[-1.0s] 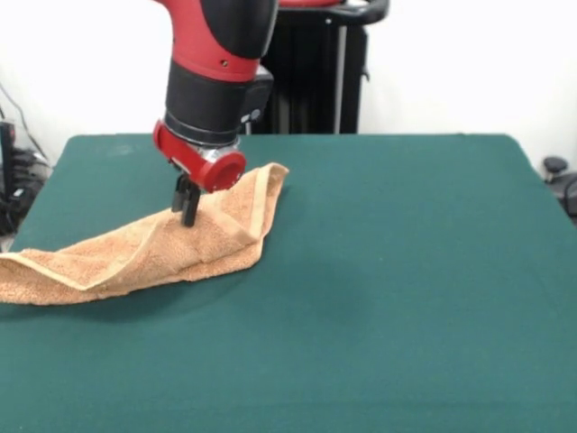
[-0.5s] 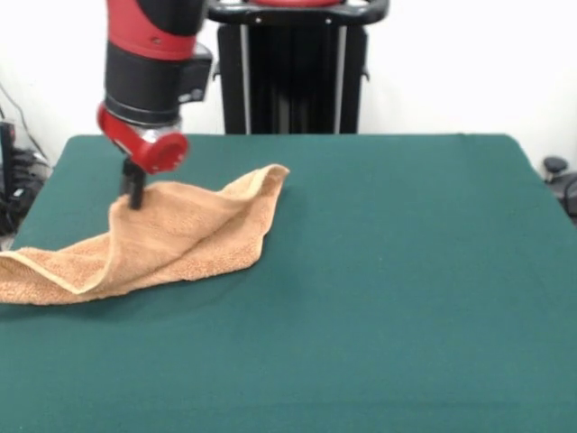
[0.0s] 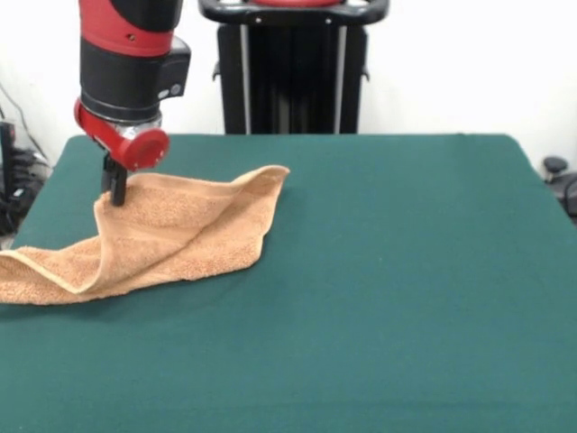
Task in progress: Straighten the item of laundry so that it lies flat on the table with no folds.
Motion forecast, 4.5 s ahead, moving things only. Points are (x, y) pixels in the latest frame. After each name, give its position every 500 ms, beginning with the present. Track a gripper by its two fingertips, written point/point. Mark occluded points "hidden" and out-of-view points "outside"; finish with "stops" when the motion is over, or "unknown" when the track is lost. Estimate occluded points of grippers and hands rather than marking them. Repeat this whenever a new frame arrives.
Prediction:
orange towel: (152, 237) (154, 243) (154, 248) (158, 260) (174, 280) (201, 294) (212, 303) (220, 316) (227, 334) (230, 347)
gripper: (112, 199)/(112, 199) (140, 223)/(140, 223) (177, 254)/(176, 254) (218, 274)/(218, 274) (281, 298)/(281, 298) (329, 324)/(329, 324) (339, 338)/(339, 338) (350, 363)/(350, 363) (358, 420)/(358, 420) outside

